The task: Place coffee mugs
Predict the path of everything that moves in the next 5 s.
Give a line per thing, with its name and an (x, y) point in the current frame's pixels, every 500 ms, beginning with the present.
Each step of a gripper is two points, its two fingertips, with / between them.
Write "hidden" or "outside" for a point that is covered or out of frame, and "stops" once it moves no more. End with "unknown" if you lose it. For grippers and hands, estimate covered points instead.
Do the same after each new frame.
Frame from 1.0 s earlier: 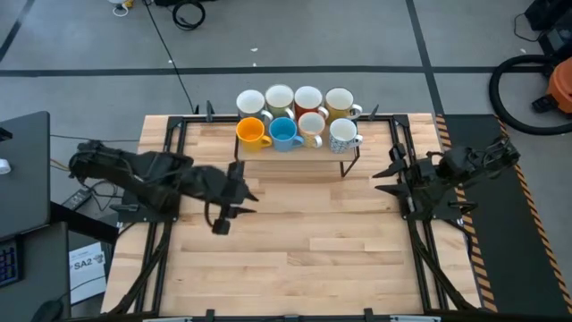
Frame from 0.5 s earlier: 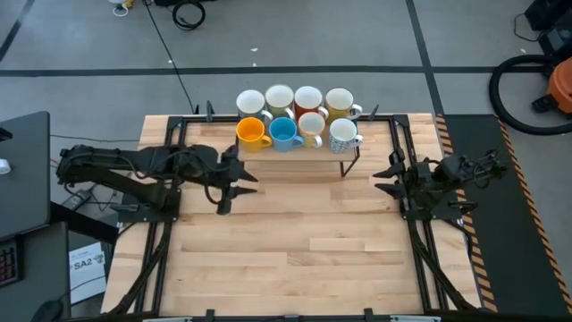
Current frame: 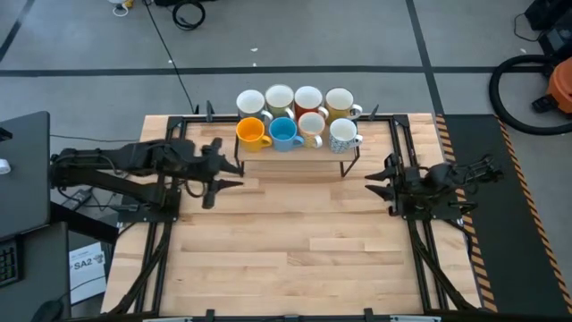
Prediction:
robot's left gripper: (247, 173)/(246, 183) (233, 174)/(231, 184) (239, 175)/(238, 184) (228, 166)/(228, 174) (226, 168)/(226, 176) (227, 167)/(228, 175) (227, 171)/(228, 178) (227, 170)/(228, 177) (227, 169)/(228, 176) (228, 176)/(228, 183) (226, 180)/(226, 188)

